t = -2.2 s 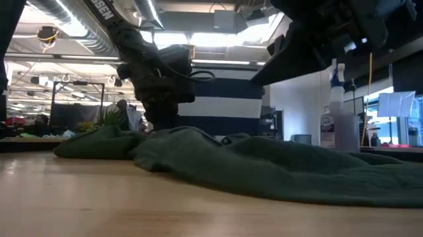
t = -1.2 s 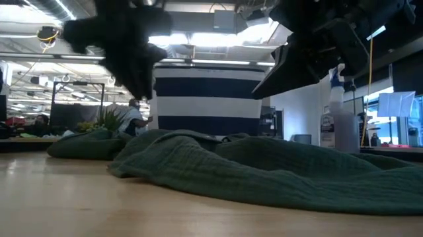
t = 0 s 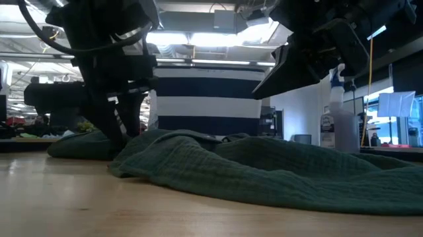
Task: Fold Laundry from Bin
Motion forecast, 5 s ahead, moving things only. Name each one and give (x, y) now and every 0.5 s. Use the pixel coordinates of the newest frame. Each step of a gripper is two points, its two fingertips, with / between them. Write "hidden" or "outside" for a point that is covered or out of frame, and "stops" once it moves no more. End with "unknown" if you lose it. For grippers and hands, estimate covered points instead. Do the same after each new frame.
green button-up shirt: (254, 169) (254, 169) (227, 177) (205, 181) (204, 184) (207, 187) (210, 188) stops
robot's left gripper: (135, 141)/(123, 147) (130, 144)/(129, 144) (107, 104)/(107, 104) outside outside outside outside (134, 103)/(120, 103) (199, 101)/(196, 102) (222, 83)/(221, 82) (215, 97)/(215, 97)
robot's right gripper: (252, 90)/(252, 90) (252, 90)/(252, 90) (268, 118)/(268, 118) (269, 154)/(269, 154) (269, 156)/(269, 156) (272, 156)/(272, 156) (270, 150)/(270, 150) (272, 99)/(272, 99) (290, 117)/(290, 116) (290, 99)/(290, 99) (305, 97)/(305, 97)

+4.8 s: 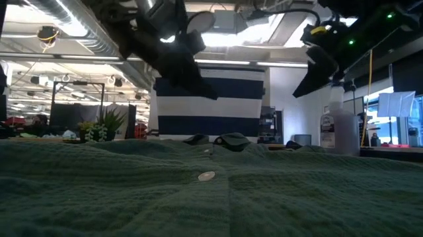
robot's left gripper: (216, 96)/(216, 95) (225, 81)/(225, 80) (221, 96)/(222, 95) (236, 118)/(237, 117) (237, 132)/(239, 130) (223, 147)/(225, 146) (191, 151)/(192, 149) (207, 111)/(207, 108) (226, 118)/(226, 115) (236, 116)/(234, 113) (245, 112)/(243, 109)
robot's right gripper: (294, 91)/(294, 91) (317, 116)/(318, 116) (306, 118)/(315, 121) (304, 116)/(312, 119) (303, 116)/(311, 119) (302, 116)/(310, 120) (303, 116)/(309, 121) (324, 124)/(327, 132) (369, 137)/(371, 149) (386, 156)/(391, 169) (375, 161)/(375, 162)

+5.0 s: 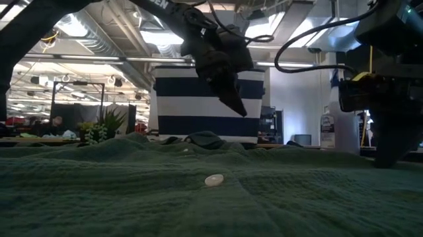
robot's left gripper: (245, 112)/(243, 109) (259, 112)/(258, 111) (242, 125)/(243, 123) (218, 137)/(220, 134) (185, 148)/(187, 146) (159, 154)/(159, 152) (192, 121)/(192, 120) (202, 144)/(204, 144) (199, 151)/(201, 151) (207, 137)/(207, 137) (192, 82)/(192, 82)
robot's right gripper: (375, 161)/(375, 162) (353, 143)/(353, 144) (362, 160)/(362, 160) (364, 158)/(364, 158) (377, 158)/(377, 158) (396, 162)/(396, 162) (395, 163)/(395, 163) (392, 162)/(392, 162) (390, 163)/(390, 163) (374, 160)/(374, 160) (316, 96)/(316, 97)

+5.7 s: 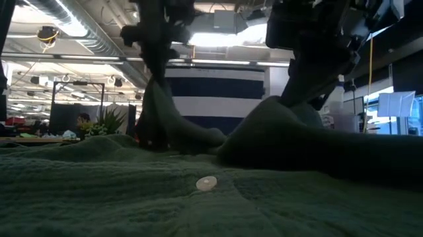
green button-up shirt: (214, 179) (214, 178) (214, 178) (211, 180) (208, 184) (209, 184) (210, 184) (215, 184) (220, 184) (224, 185) (231, 186)
robot's left gripper: (159, 84)/(159, 84) (137, 104)/(137, 104) (115, 117)/(115, 117) (102, 121)/(102, 121) (119, 121)/(118, 121) (131, 120)/(131, 120) (142, 118)/(142, 118) (158, 112)/(158, 112) (150, 114)/(150, 115) (149, 82)/(147, 82) (145, 78)/(143, 78)
robot's right gripper: (280, 94)/(280, 94) (280, 90)/(280, 90) (277, 84)/(277, 84) (319, 94)/(305, 113) (324, 121)/(314, 128) (282, 112)/(275, 117) (288, 153)/(288, 153) (321, 198)/(321, 198) (334, 201)/(334, 201) (338, 185)/(338, 185) (373, 153)/(373, 153)

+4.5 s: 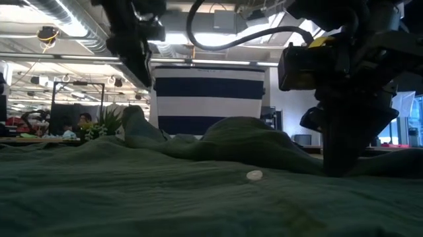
green button-up shirt: (223, 185) (231, 186) (233, 186) (233, 186) (233, 186) (233, 186) (236, 185) (240, 180) (235, 168) stops
robot's left gripper: (149, 85)/(148, 85) (145, 77)/(143, 76) (119, 129)/(115, 129) (97, 145)/(93, 146) (89, 146)/(84, 144) (97, 145)/(93, 146) (111, 141)/(108, 143) (78, 157)/(76, 157) (96, 139)/(93, 138) (104, 114)/(102, 113) (144, 76)/(143, 75)
robot's right gripper: (336, 185)/(336, 185) (372, 158)/(372, 158) (362, 133)/(362, 133) (400, 150)/(400, 150) (403, 150)/(403, 150) (405, 146)/(405, 146) (367, 161)/(367, 161) (401, 169)/(401, 169) (366, 156)/(366, 156) (370, 134)/(370, 134) (349, 123)/(349, 123)

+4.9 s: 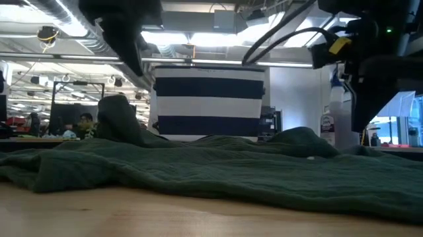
robot's left gripper: (141, 75)/(140, 74) (134, 117)/(134, 113) (136, 137)/(137, 132) (145, 131)/(145, 125) (150, 126)/(150, 121) (146, 134)/(146, 130) (151, 133)/(151, 126) (143, 156)/(145, 149) (156, 139)/(157, 133) (147, 145)/(147, 141) (147, 144)/(147, 143)
robot's right gripper: (353, 123)/(353, 123) (334, 120)/(334, 120) (326, 117)/(326, 117) (319, 115)/(319, 115) (302, 117)/(302, 117) (297, 118)/(297, 118) (292, 117)/(292, 117) (292, 117)/(292, 117) (290, 117)/(290, 117) (289, 117)/(289, 117) (298, 123)/(298, 123)

